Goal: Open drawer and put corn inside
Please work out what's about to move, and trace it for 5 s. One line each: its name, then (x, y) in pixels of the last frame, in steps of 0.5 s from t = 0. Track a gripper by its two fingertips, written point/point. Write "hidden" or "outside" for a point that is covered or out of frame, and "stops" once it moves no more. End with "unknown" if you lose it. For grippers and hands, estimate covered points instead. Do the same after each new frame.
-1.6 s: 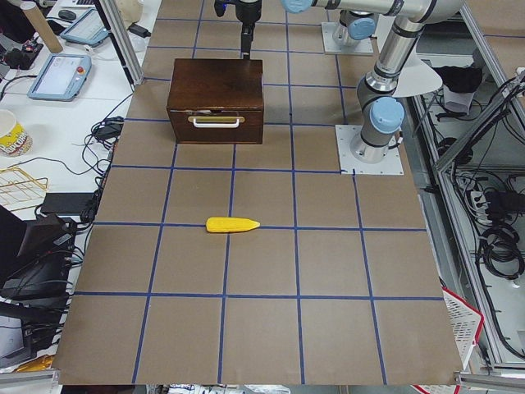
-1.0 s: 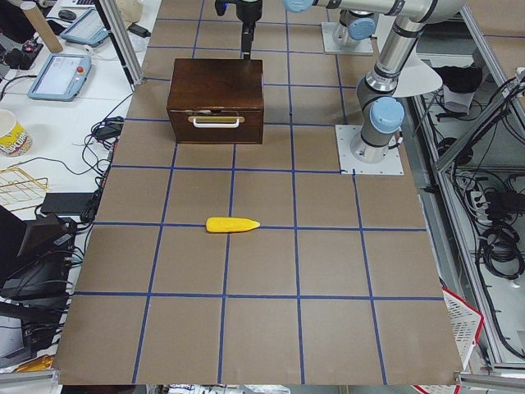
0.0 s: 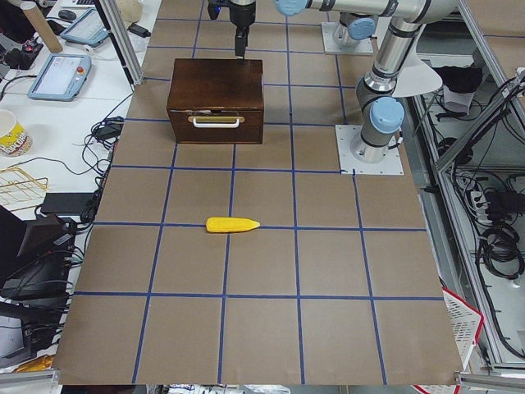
robot's left gripper: (241, 65)/(244, 48) (230, 87)/(232, 69) (220, 119)/(220, 98) (213, 136)/(214, 115) (213, 141)/(215, 120) (214, 143)/(216, 122) (214, 144)/(216, 123) (215, 146)/(217, 125) (215, 148)/(217, 127) (215, 155)/(216, 134) (216, 161)/(216, 139)

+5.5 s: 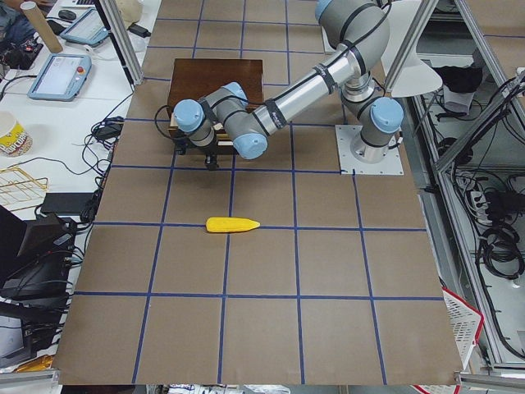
yellow corn cob: (231, 225) (231, 225) (231, 225) (231, 225) (231, 225) (231, 225) (231, 225) (232, 224) (232, 223) (228, 195) (224, 160)
robot's left gripper: (216, 166)/(216, 144) (217, 172)/(216, 149) (216, 170)/(215, 147) (220, 184)/(218, 161) (216, 208)/(216, 185) (218, 227)/(219, 204) (222, 232)/(223, 209) (223, 231)/(224, 215) (223, 229)/(224, 219) (219, 215)/(220, 205) (213, 170)/(215, 163)

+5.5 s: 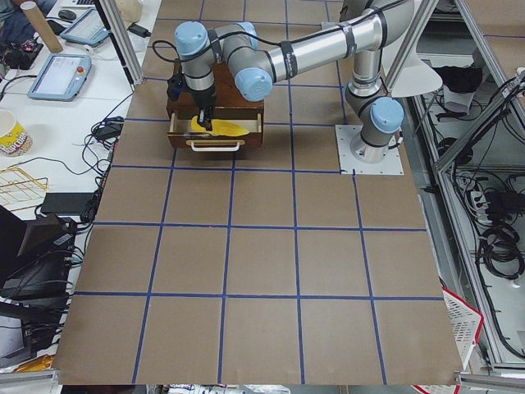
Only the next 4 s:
yellow corn cob: (219, 127) (219, 124) (218, 121) (214, 119) (212, 118) stops
robot's left gripper: (210, 130)/(211, 124) (211, 123)/(212, 117) (210, 124)/(211, 119) (210, 126)/(212, 112) (213, 114)/(216, 95) (227, 84)/(230, 67) (245, 64)/(247, 47) (251, 60)/(254, 43) (250, 60)/(252, 43)

